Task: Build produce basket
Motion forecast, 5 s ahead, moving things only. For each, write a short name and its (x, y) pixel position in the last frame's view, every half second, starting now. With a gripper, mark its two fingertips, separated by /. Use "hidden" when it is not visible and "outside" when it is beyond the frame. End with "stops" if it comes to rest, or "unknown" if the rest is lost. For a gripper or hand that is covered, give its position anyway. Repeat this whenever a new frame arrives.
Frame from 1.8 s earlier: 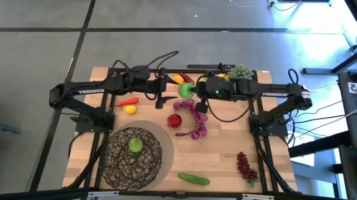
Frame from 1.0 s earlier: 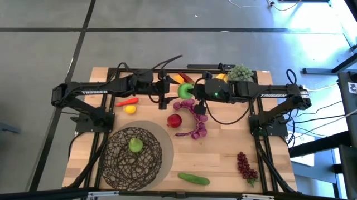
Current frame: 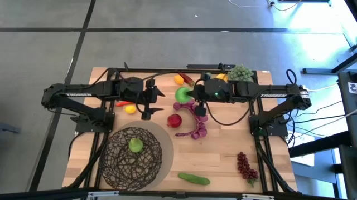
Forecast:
green apple: (184, 95) (171, 98) (157, 110) (148, 127) (147, 141) (147, 152) (146, 151) (148, 151) (148, 148) (146, 151) (146, 154)
robot's left gripper: (165, 97)/(164, 109) (156, 99)/(154, 112) (137, 93)/(137, 106) (130, 93)/(129, 106) (130, 94)/(128, 107) (130, 94)/(128, 107) (130, 98)/(128, 110) (125, 112)/(119, 123) stops
robot's right gripper: (186, 95)/(186, 95) (175, 96)/(175, 96) (158, 109)/(158, 109) (150, 124)/(150, 124) (148, 139)/(148, 139) (148, 151)/(148, 151) (148, 149)/(148, 149) (149, 149)/(149, 149) (148, 147)/(148, 146) (148, 147)/(146, 145) (146, 131)/(145, 128)

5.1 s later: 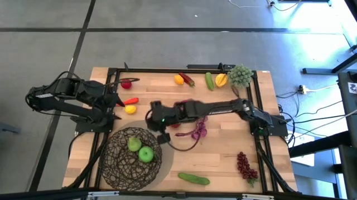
robot's left gripper: (126, 107)/(122, 118) (127, 101)/(128, 111) (125, 99)/(132, 107) (123, 90)/(133, 93) (122, 83)/(131, 85) (123, 81)/(132, 81) (122, 82)/(132, 82) (123, 82)/(132, 81) (122, 84)/(132, 84) (123, 81)/(132, 82) (123, 80)/(133, 81)
robot's right gripper: (148, 125)/(147, 122) (168, 106)/(168, 103) (181, 105)/(180, 102) (188, 103)/(188, 100) (191, 93)/(191, 90) (191, 90)/(190, 87) stops

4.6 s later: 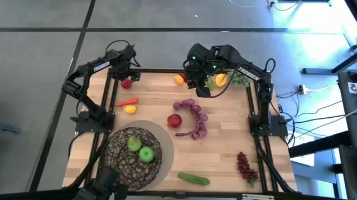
robot's left gripper: (123, 80)/(132, 81) (124, 81)/(133, 82) (128, 84)/(136, 83) (124, 84)/(134, 84) (121, 81)/(130, 82) (121, 84)/(131, 83) (123, 88)/(132, 86) (121, 93)/(131, 94) (125, 90)/(135, 92) (121, 86)/(131, 86) (120, 85)/(130, 85)

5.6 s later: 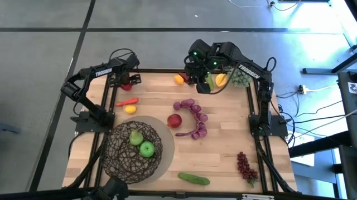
robot's left gripper: (122, 86)/(131, 85) (122, 86)/(131, 85) (124, 86)/(133, 84) (124, 85)/(133, 84) (125, 86)/(132, 84) (124, 84)/(132, 83) (124, 83)/(132, 81) (124, 83)/(132, 81) (124, 83)/(132, 81) (125, 84)/(132, 82) (122, 83)/(133, 78)
robot's right gripper: (189, 85)/(188, 82) (189, 85)/(188, 82) (189, 85)/(188, 82) (189, 85)/(188, 82) (189, 85)/(188, 82) (186, 80)/(186, 78) (182, 72)/(182, 69) (181, 68)/(181, 65) stops

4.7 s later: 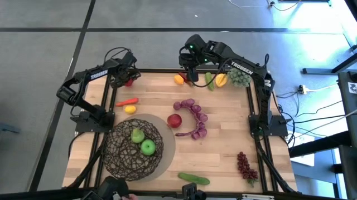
small red apple: (128, 81) (127, 82) (127, 82) (127, 82) (127, 82) (127, 82) (127, 82) (127, 82) (127, 82) (130, 80) (134, 78)
robot's left gripper: (124, 84)/(133, 80) (121, 83)/(133, 77) (120, 84)/(131, 78) (121, 84)/(132, 79) (121, 84)/(132, 79) (123, 83)/(131, 79) (123, 83)/(130, 79) (123, 84)/(130, 80) (123, 84)/(130, 81) (126, 84)/(134, 82) (132, 76)/(141, 76)

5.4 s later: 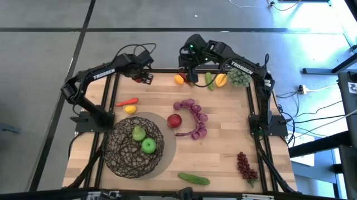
small red apple: (137, 77) (134, 81) (129, 92) (127, 111) (125, 129) hidden hidden hidden hidden hidden hidden
robot's left gripper: (135, 75)/(143, 79) (135, 78)/(142, 84) (125, 91)/(131, 100) (119, 115)/(121, 124) (124, 130)/(123, 139) (124, 130)/(124, 140) (128, 131)/(128, 141) (129, 128)/(131, 138) (129, 129)/(130, 138) (129, 129)/(130, 138) (127, 132)/(128, 142)
robot's right gripper: (179, 71)/(178, 68) (183, 87)/(181, 85) (182, 88)/(181, 85) (178, 89)/(178, 87) (178, 89)/(177, 86) (178, 89)/(177, 86) (178, 93)/(178, 90) (179, 102)/(178, 100) stops

